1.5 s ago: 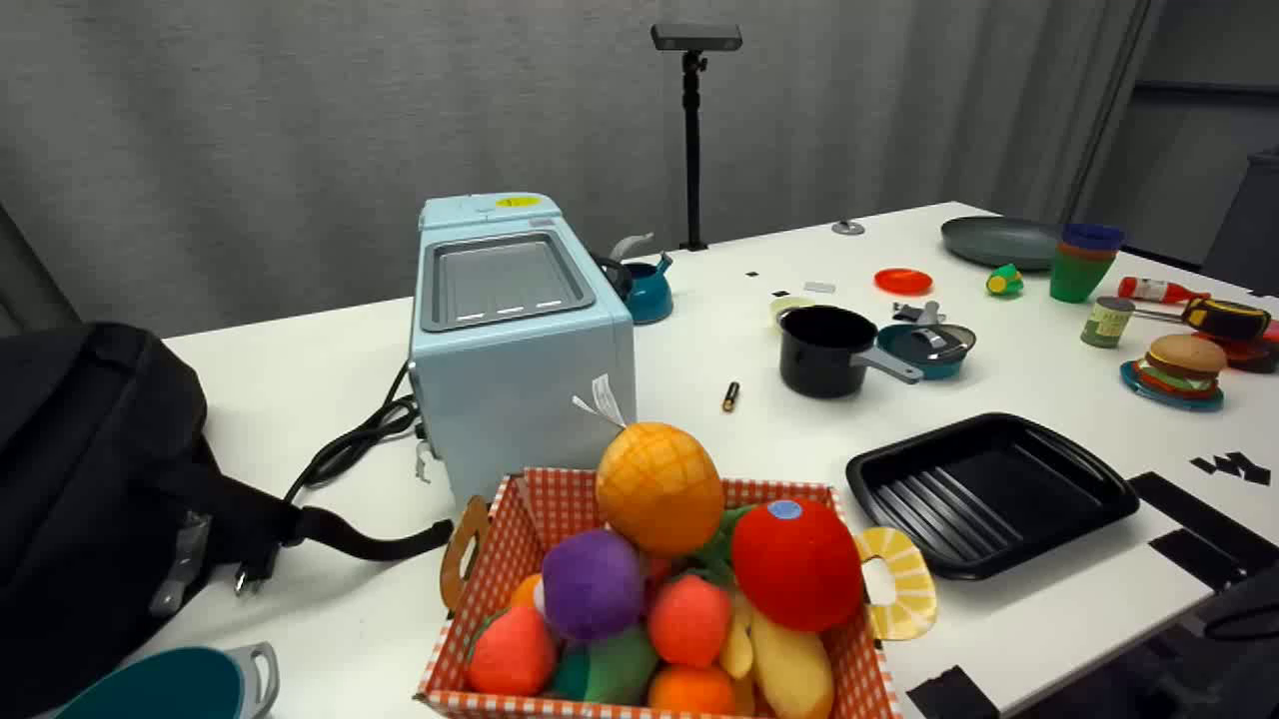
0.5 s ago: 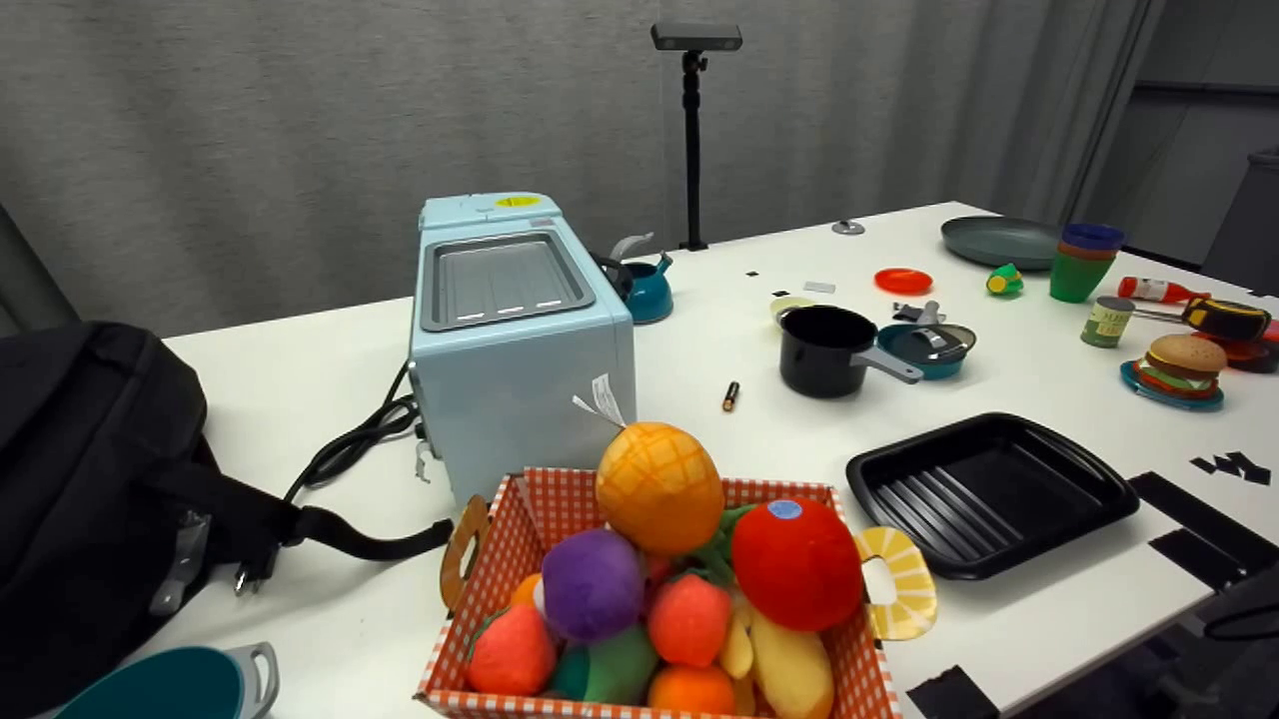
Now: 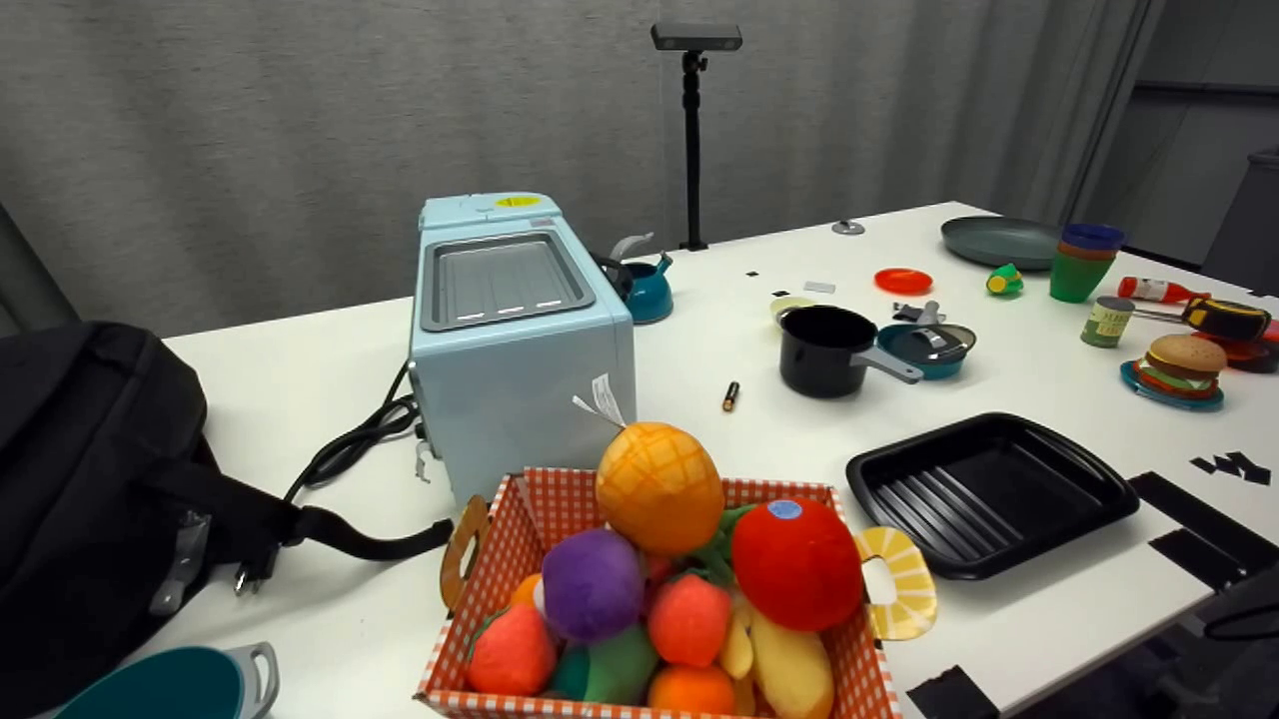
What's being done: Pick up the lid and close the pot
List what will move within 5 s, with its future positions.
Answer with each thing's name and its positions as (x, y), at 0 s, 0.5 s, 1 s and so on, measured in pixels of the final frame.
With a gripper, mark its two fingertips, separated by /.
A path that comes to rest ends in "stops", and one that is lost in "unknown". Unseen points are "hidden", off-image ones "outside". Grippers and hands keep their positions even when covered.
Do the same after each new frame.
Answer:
gripper: outside outside outside outside outside outside outside outside (1125, 120)/(1025, 146) (1094, 164)/(1001, 191) (1093, 162)/(1000, 189)

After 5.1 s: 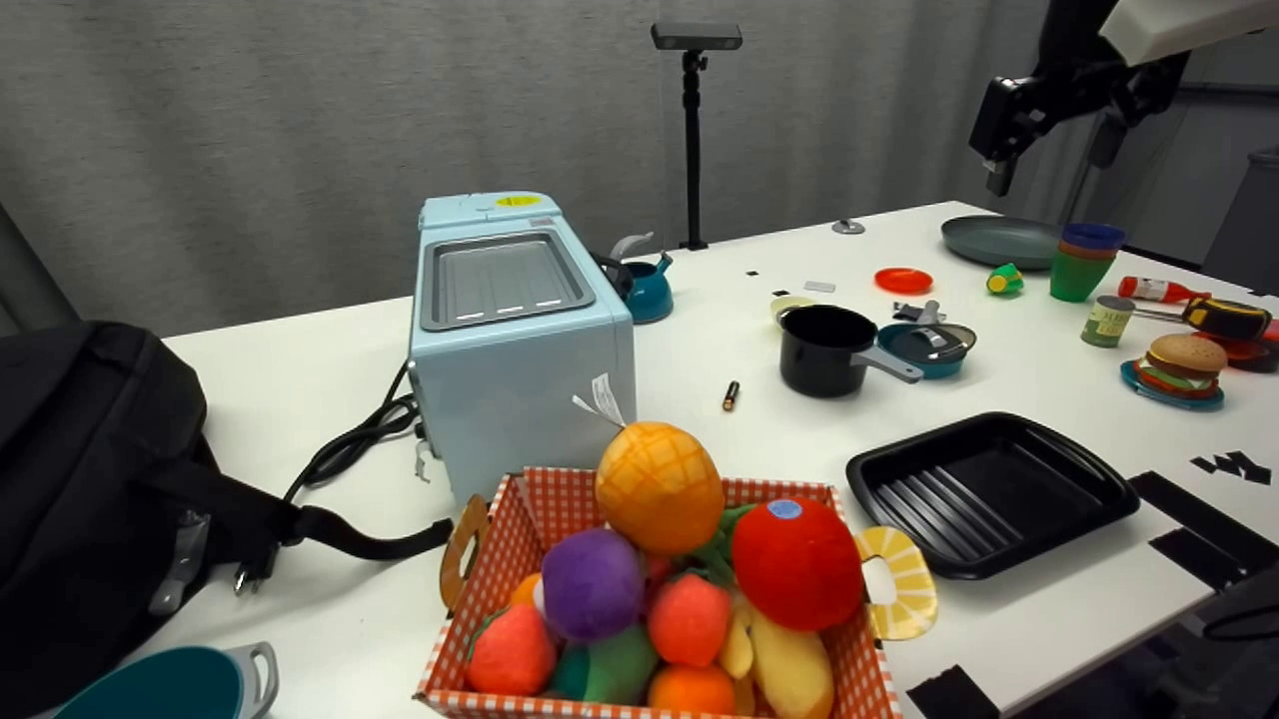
gripper: (1093, 162)/(999, 189) (1094, 164)/(1001, 191) (1088, 190)/(995, 214) (1036, 216)/(956, 235) (992, 238)/(921, 258) (975, 268)/(908, 288) (965, 289)/(901, 309) (973, 304)/(910, 327) (979, 323)/(916, 348) (964, 329)/(923, 346) (946, 333)/(936, 337)

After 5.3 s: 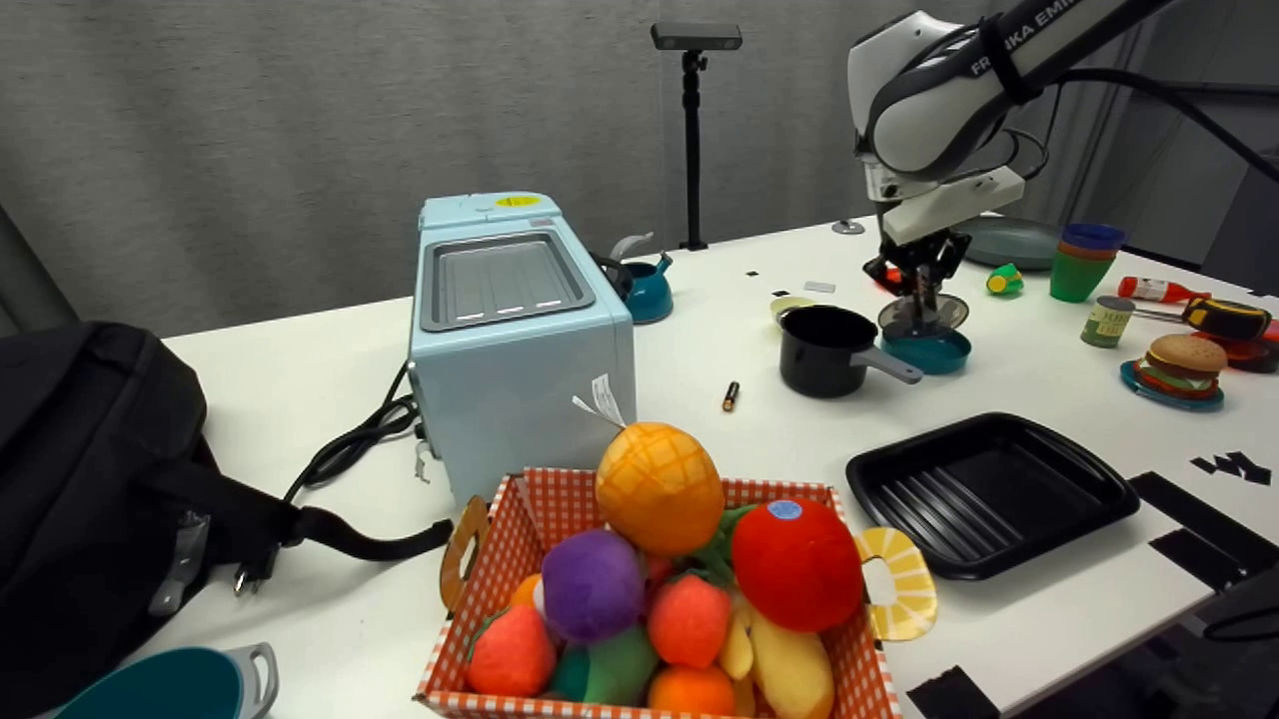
glass lid with gray knob: (923, 316) (880, 290) (834, 279) (829, 298) (831, 322) stops
gripper: (931, 309)/(921, 313) (890, 253)/(879, 256) (842, 268)/(831, 271) (835, 302)/(825, 306) (842, 317)/(831, 321) (855, 312)/(818, 324) (865, 272)/(800, 291) (891, 197)/(823, 210) (948, 131)/(879, 139) (994, 101)/(922, 106) (994, 105)/(923, 110)

